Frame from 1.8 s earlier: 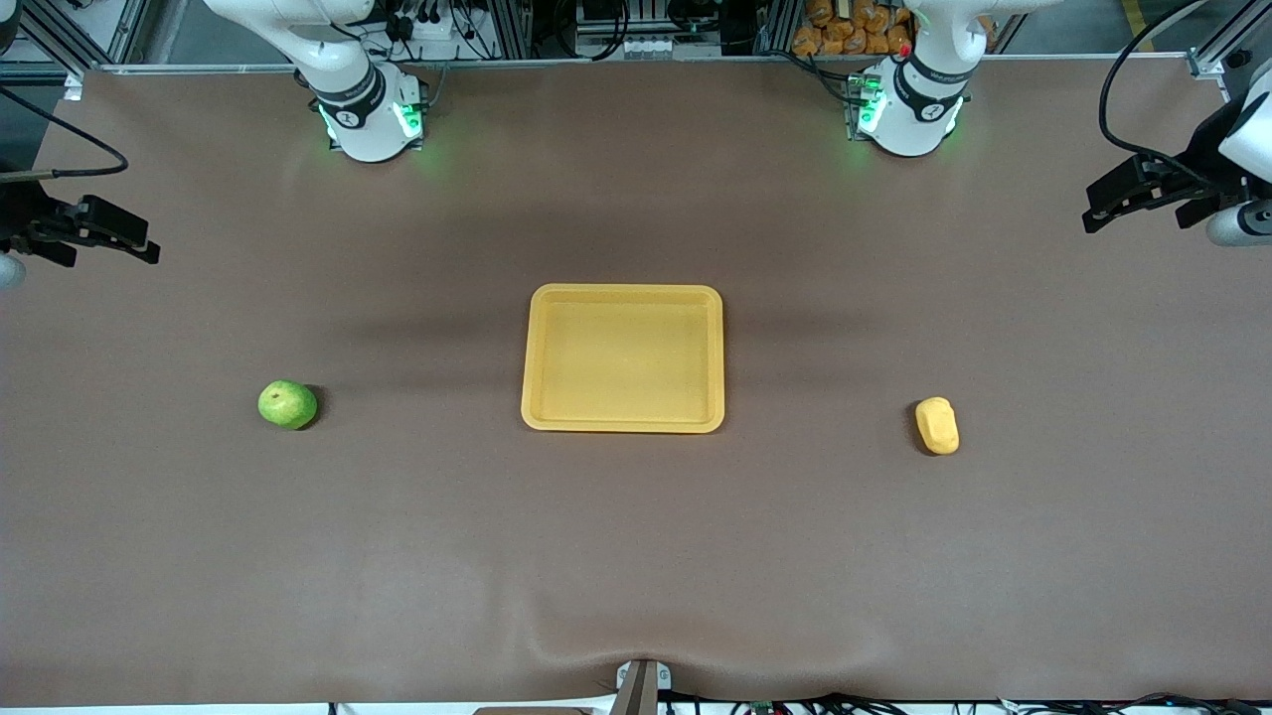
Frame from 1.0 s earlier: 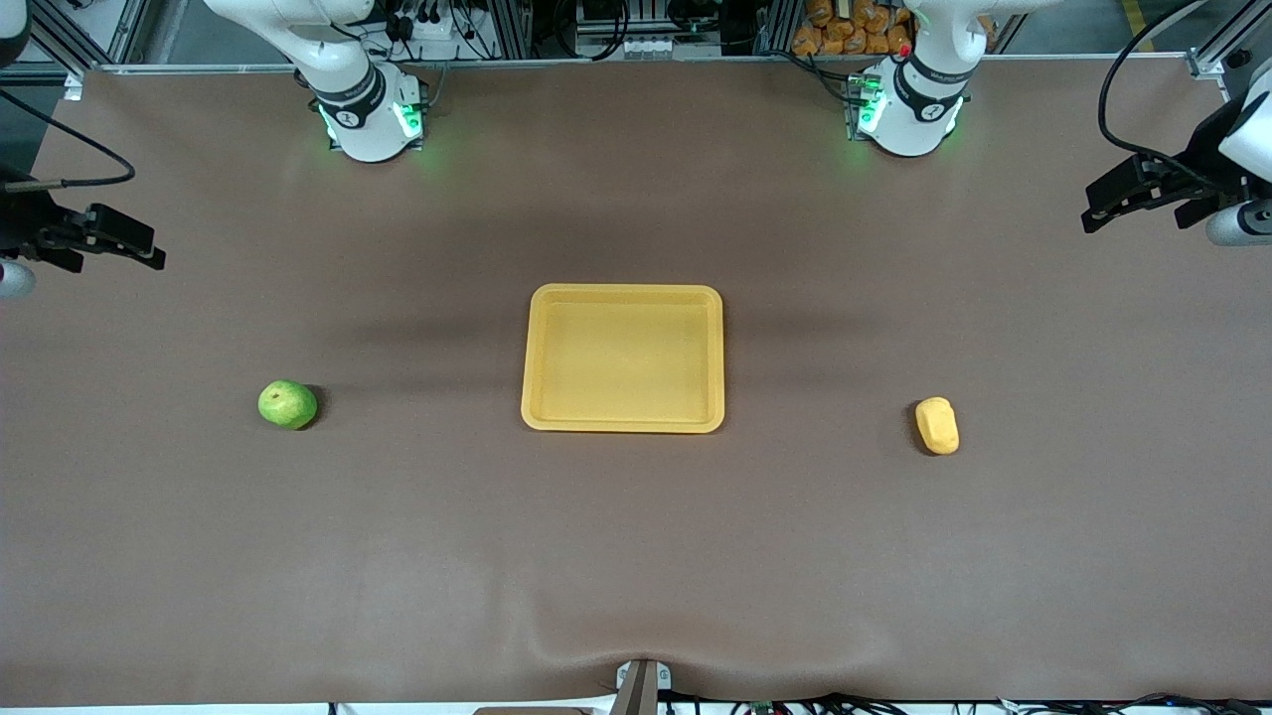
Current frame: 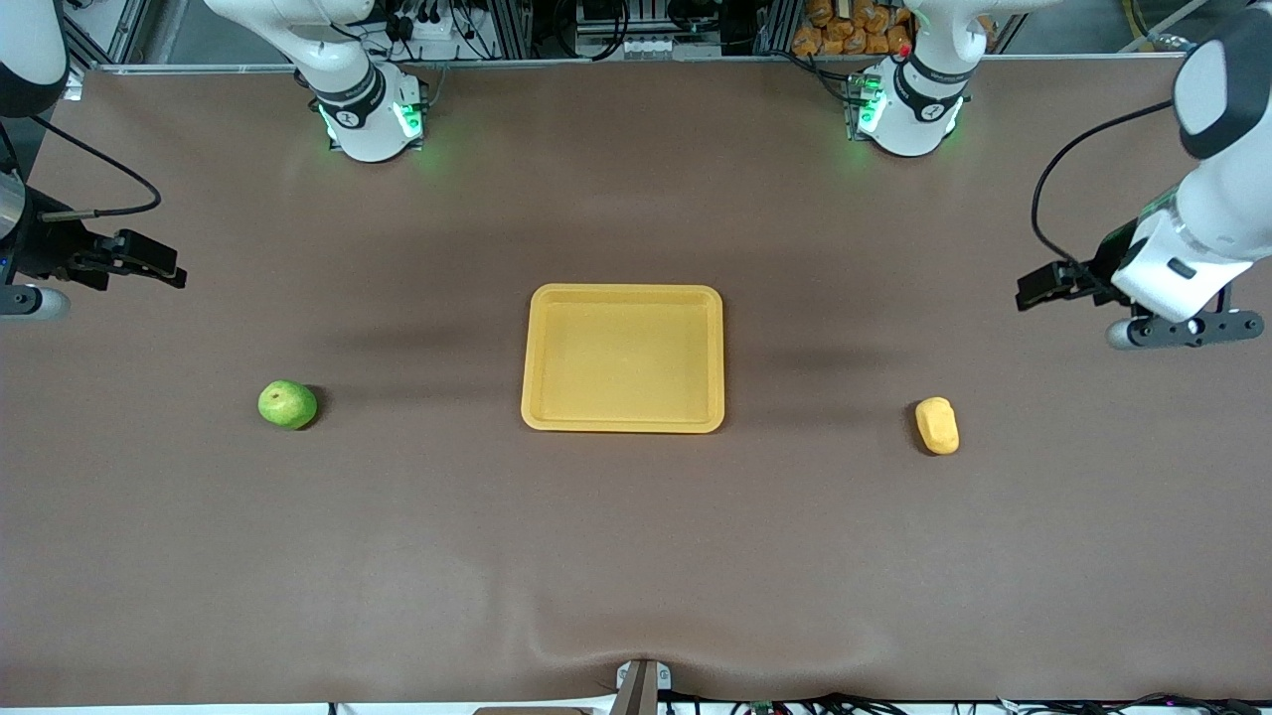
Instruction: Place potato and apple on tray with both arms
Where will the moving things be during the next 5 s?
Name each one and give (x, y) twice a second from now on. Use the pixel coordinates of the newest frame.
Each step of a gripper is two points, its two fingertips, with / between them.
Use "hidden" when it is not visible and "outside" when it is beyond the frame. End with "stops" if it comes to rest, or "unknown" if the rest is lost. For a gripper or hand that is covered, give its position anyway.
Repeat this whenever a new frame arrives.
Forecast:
yellow potato: (936, 425) (936, 425) (936, 425) (936, 425) (936, 425) (936, 425) (938, 427) (917, 411) (881, 391) (819, 373) hidden
robot's left gripper: (1028, 308)/(1100, 302) (999, 359)/(1060, 344) (968, 403)/(1020, 381) (944, 428)/(992, 407) (932, 432)/(978, 413) (926, 436)/(968, 418) (929, 436)/(955, 424) (908, 420)/(936, 410) (872, 396)/(902, 390) (812, 377)/(844, 374) (737, 362)/(770, 365)
robot's right gripper: (111, 283)/(182, 281) (118, 291)/(188, 289) (141, 315)/(207, 312) (177, 347)/(239, 343) (203, 385)/(261, 371) (232, 404)/(284, 383) (254, 410)/(301, 385) (256, 412)/(301, 385) (264, 412)/(300, 387) (260, 422)/(296, 393) (256, 422)/(290, 388)

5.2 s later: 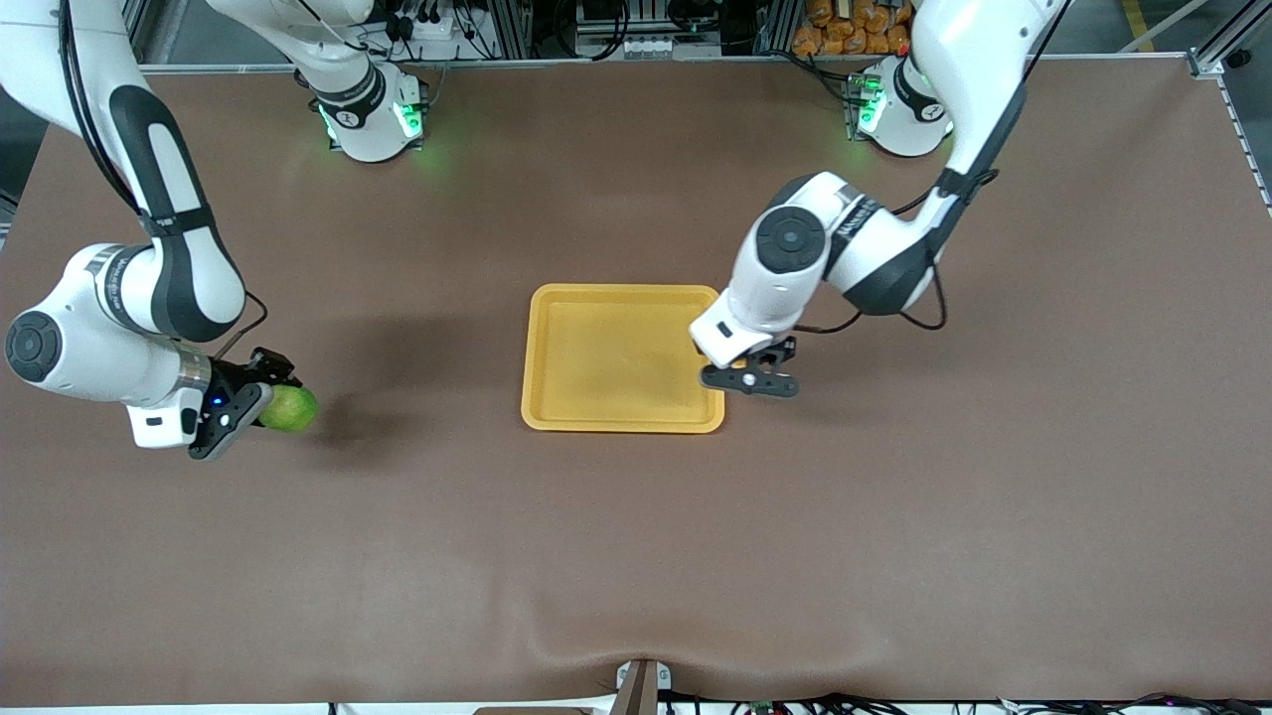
green apple: (288, 407) (362, 390) (436, 383) (495, 368) (526, 355) (563, 337) stops
robot's left gripper: (719, 364)/(752, 368) (681, 373)/(712, 380) (678, 382)/(707, 388) (678, 384)/(708, 387) (669, 388)/(722, 393) (742, 392)/(807, 389) (872, 391)/(943, 376) (1002, 362)/(1081, 352) (1052, 342)/(1134, 338) (1070, 301)/(1159, 295) (1094, 287)/(1187, 285)
robot's right gripper: (264, 419)/(296, 384) (344, 406)/(369, 364) (421, 403)/(444, 360) (483, 384)/(502, 340) (512, 373)/(527, 330) (550, 352)/(564, 311) (549, 350)/(565, 310) (556, 351)/(571, 312) (553, 360)/(568, 314) (529, 361)/(551, 314) (441, 336)/(496, 303)

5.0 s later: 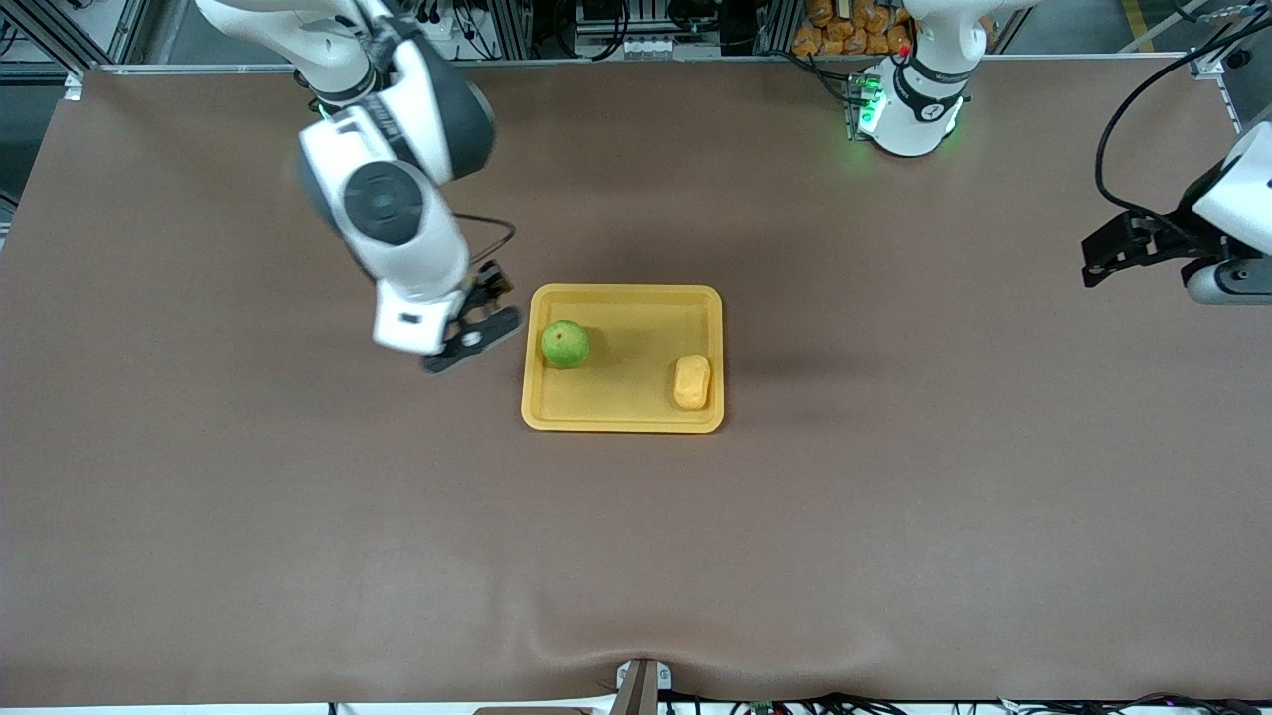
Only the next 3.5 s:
robot's left gripper: (1096, 287)/(1190, 285) (1096, 248)/(1192, 245) (1095, 223)/(1188, 216) (1089, 217)/(1179, 212) (1084, 218)/(1173, 212) stops
robot's right gripper: (435, 337)/(490, 305) (276, 359)/(346, 341) (144, 302)/(219, 296) (72, 257)/(149, 259) (70, 249)/(147, 250) (76, 244)/(153, 244) (70, 241)/(148, 242) (57, 238)/(137, 240)

